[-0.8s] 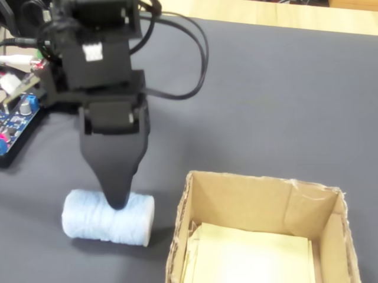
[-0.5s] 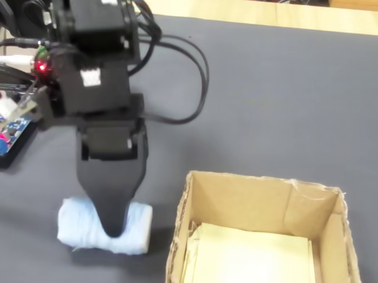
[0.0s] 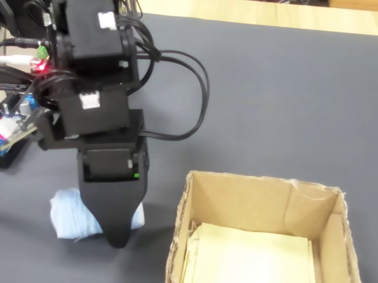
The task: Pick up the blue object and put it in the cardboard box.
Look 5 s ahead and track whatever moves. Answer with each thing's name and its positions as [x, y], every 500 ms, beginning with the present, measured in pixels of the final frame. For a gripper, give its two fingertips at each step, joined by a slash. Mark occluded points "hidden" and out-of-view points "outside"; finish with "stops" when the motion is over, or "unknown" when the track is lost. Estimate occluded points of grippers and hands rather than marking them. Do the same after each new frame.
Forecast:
light blue thread spool: [97, 212] [97, 228] [124, 197] [164, 141] [264, 220] [284, 278] stops
black robot gripper: [118, 246]/[118, 216] [124, 256]/[122, 232] [159, 212]/[151, 209] [207, 143]/[193, 166] [300, 145]/[264, 170] [322, 101]/[277, 135] [300, 71]/[259, 108] [250, 83]/[213, 112] [236, 93]/[202, 122] stops

